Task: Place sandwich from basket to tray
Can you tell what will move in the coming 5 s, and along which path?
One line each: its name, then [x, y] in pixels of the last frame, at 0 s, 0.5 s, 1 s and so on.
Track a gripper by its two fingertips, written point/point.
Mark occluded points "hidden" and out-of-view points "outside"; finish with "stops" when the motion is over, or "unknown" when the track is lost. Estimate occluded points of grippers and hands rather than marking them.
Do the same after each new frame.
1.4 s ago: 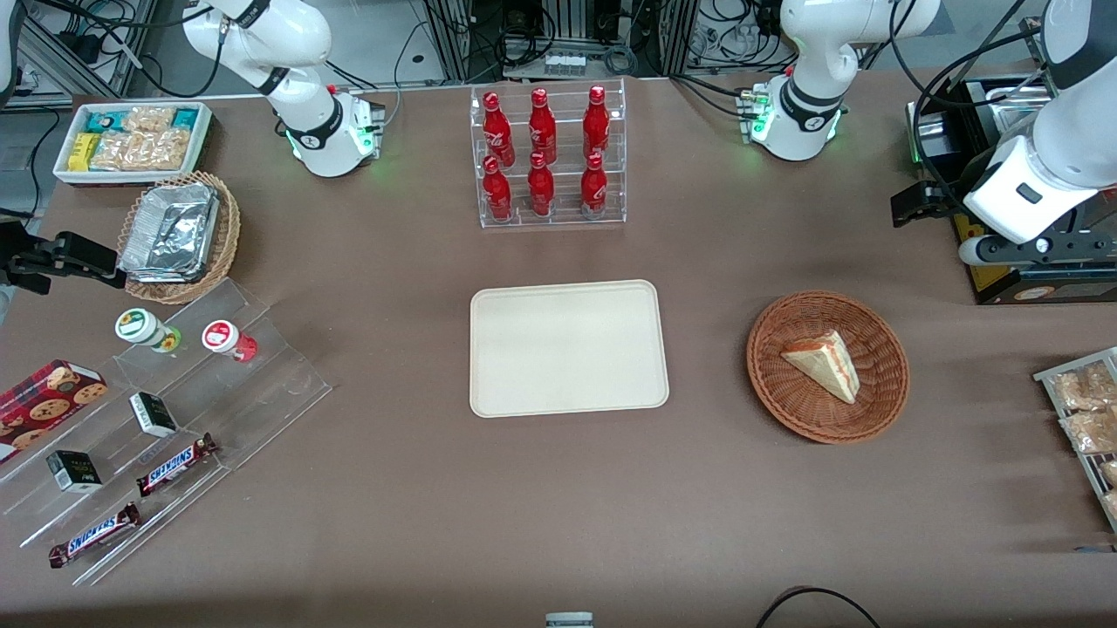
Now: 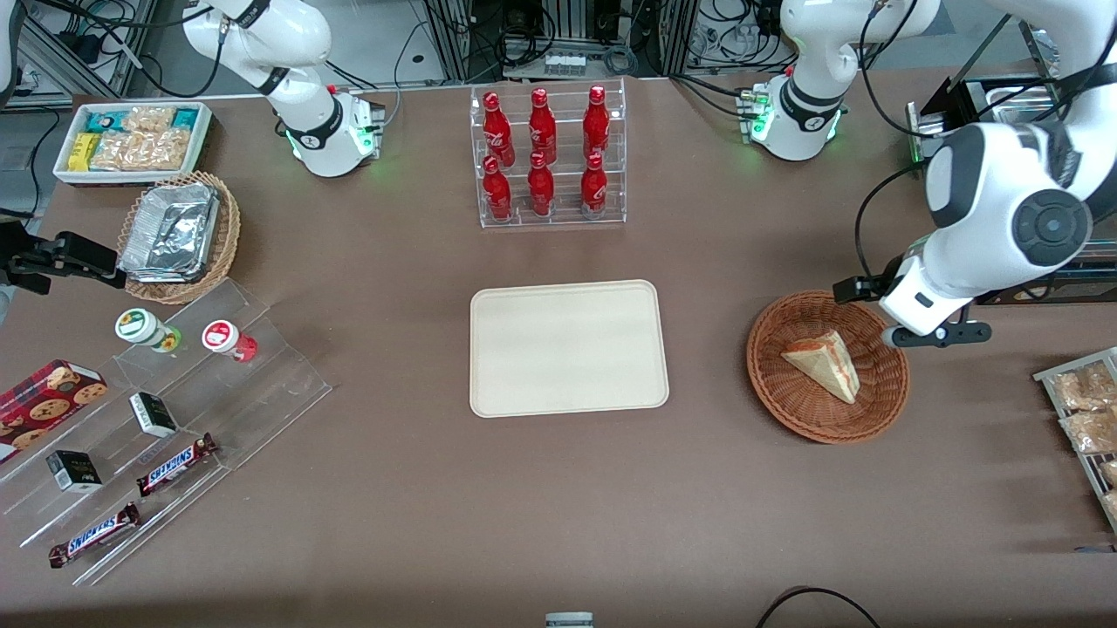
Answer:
triangular sandwich: [824, 365] [824, 365] [824, 365] [824, 365] [824, 365] [819, 360] [785, 349] [705, 346] [623, 352] [575, 349] [571, 351]
gripper: [842, 298]/[897, 293] [833, 334]/[872, 305] [829, 359]/[859, 324] [822, 366]/[850, 331] [814, 367]/[841, 333] [822, 355]/[832, 342] [787, 336]/[794, 330] [708, 317]/[716, 314] [622, 319]/[630, 318] [573, 317]/[581, 316] [568, 328]/[576, 327]

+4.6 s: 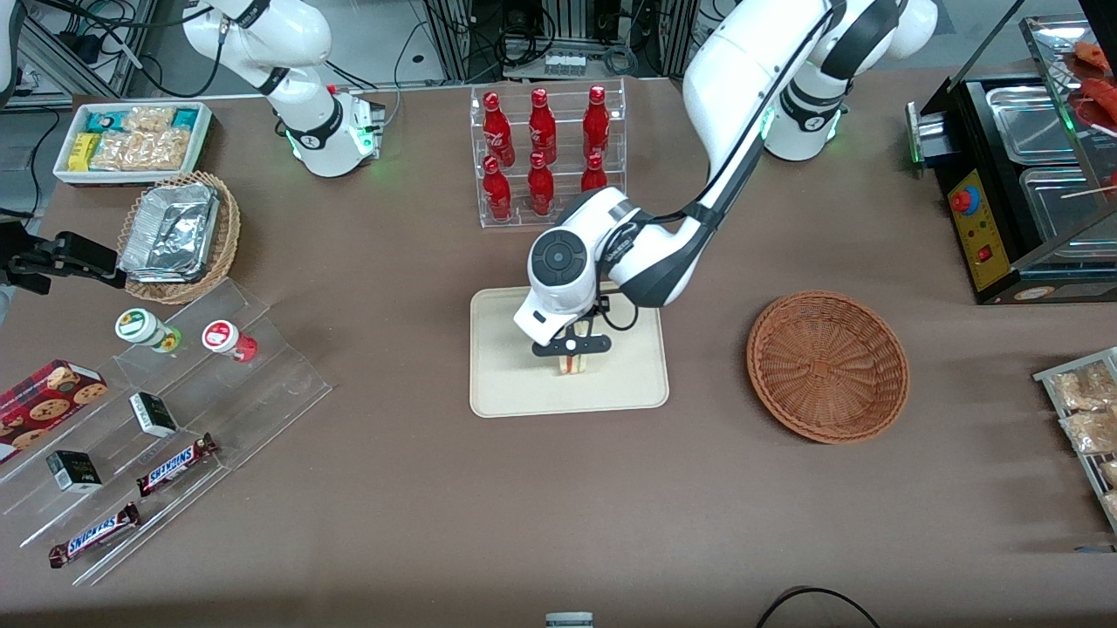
gripper: [570, 317]/[578, 317] [568, 329]/[576, 328] [569, 333]/[577, 332] [562, 336]/[578, 333] [541, 338]/[589, 329] [561, 329]/[613, 324] [627, 338]/[684, 336] [719, 332]/[780, 333] [794, 319]/[856, 315] [854, 296]/[917, 290] [869, 251]/[937, 246]

